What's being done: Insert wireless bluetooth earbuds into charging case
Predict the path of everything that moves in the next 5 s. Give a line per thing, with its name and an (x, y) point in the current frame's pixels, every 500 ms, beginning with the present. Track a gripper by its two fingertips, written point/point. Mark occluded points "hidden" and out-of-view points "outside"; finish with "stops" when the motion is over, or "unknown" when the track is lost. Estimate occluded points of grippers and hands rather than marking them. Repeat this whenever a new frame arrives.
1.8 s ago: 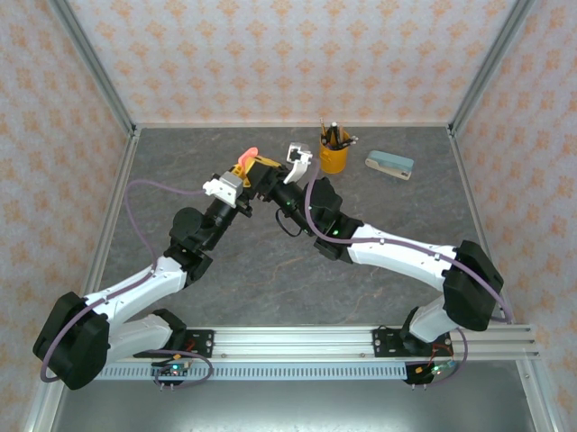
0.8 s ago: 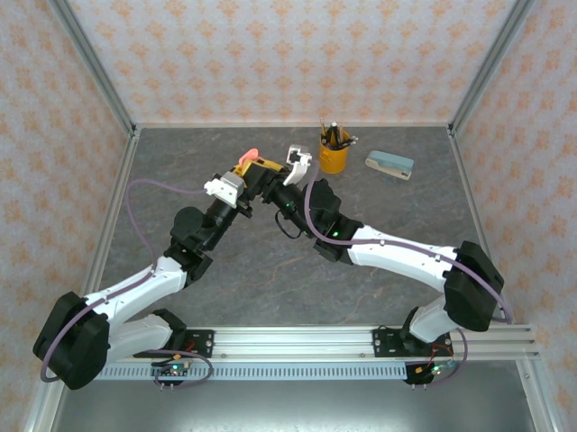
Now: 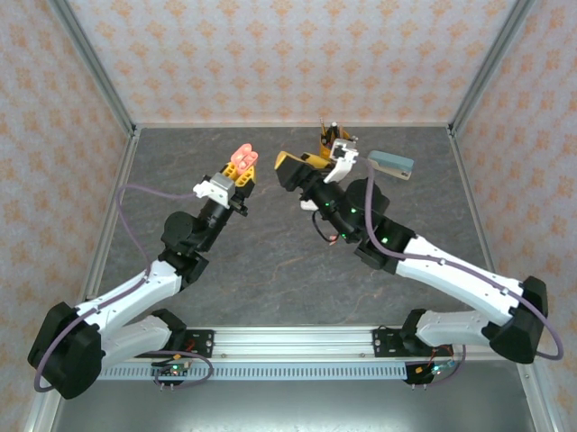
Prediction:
right gripper: (280, 154)/(304, 155) (302, 193)/(325, 197) (323, 232)/(347, 239) (322, 233)/(345, 239) (322, 235)/(343, 239) (322, 236)/(341, 240) (325, 236)/(339, 240) (327, 237)/(338, 240) (329, 239)/(337, 240) (329, 240)/(335, 241) (318, 239)/(325, 240)

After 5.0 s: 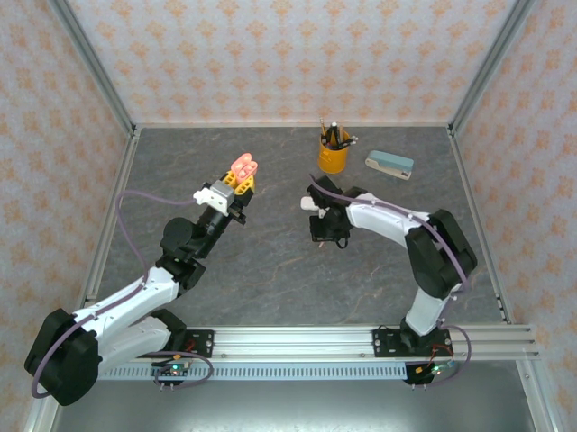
pink charging case: (244, 167) (246, 168) (248, 169) (256, 169) (262, 166) (265, 166) stops
pink earbud: (243, 174) (244, 175) (246, 175) (254, 175) (259, 173) (263, 172) stops
left gripper: (233, 171)/(252, 176) (235, 171)/(254, 177) (237, 172)/(256, 178) (245, 171)/(264, 178) (250, 168)/(269, 176) (254, 167)/(272, 175) stops
right gripper: (318, 239)/(325, 240) (313, 198)/(318, 197) (308, 158)/(311, 154) (294, 142)/(297, 138) (275, 150)/(279, 146) (272, 154)/(276, 150) (270, 156)/(273, 151) (269, 157)/(273, 152) (270, 158)/(273, 153) (269, 164)/(272, 159) (268, 166)/(272, 162)

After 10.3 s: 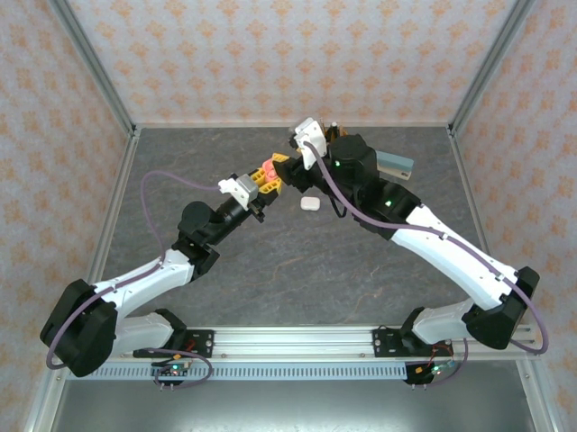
pink charging case: (275, 168) (277, 174) (281, 178) (286, 181) (286, 180) (281, 175) (281, 175) (284, 178) (286, 179) stops
pink earbud: (271, 174) (274, 180) (279, 185) (282, 186) (282, 185) (278, 182) (278, 182) (280, 184) (283, 184) stops
left gripper: (263, 167)/(281, 178) (265, 174)/(283, 184) (270, 177)/(288, 188) (273, 179)/(290, 191) (273, 178)/(290, 190) (270, 175)/(287, 186) (270, 175)/(287, 186) (272, 177)/(289, 188) (274, 177)/(292, 188) stops
right gripper: (272, 158)/(276, 154) (298, 137)/(302, 131) (317, 176)/(320, 172) (307, 183)/(309, 178) (298, 185)/(300, 180) (290, 181)/(293, 176) (289, 181)/(292, 176) (291, 149)/(293, 145) (295, 147)/(297, 143) (300, 165)/(303, 160) (290, 166)/(293, 161)

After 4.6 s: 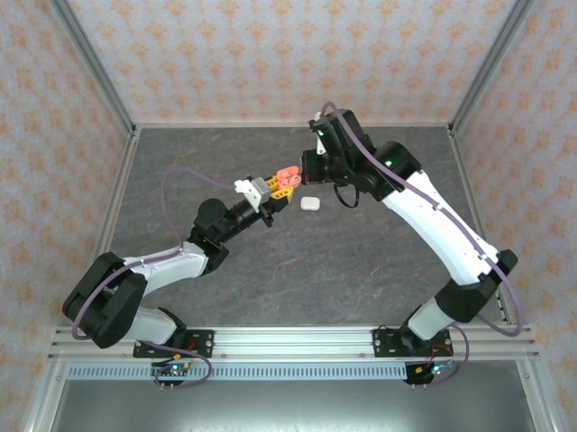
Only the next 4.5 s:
pink charging case: (288, 177) (290, 178) (291, 179) (289, 181) (285, 185) (287, 205) (288, 215) stops
left gripper: (277, 175)/(294, 187) (278, 176)/(295, 188) (280, 177)/(296, 188) (281, 178)/(295, 188) (277, 184)/(289, 191) (283, 200)/(289, 213) (279, 203)/(281, 218) (215, 197)/(239, 201) (168, 200)/(210, 196) (166, 203)/(210, 200)
right gripper: (301, 168)/(304, 164) (287, 165)/(290, 161) (278, 165)/(281, 161) (293, 177)/(296, 173) (318, 182)/(321, 177) (328, 199)/(336, 191) (335, 191)/(354, 190) (361, 188)/(401, 197) (378, 195)/(430, 207) (390, 197)/(436, 211)

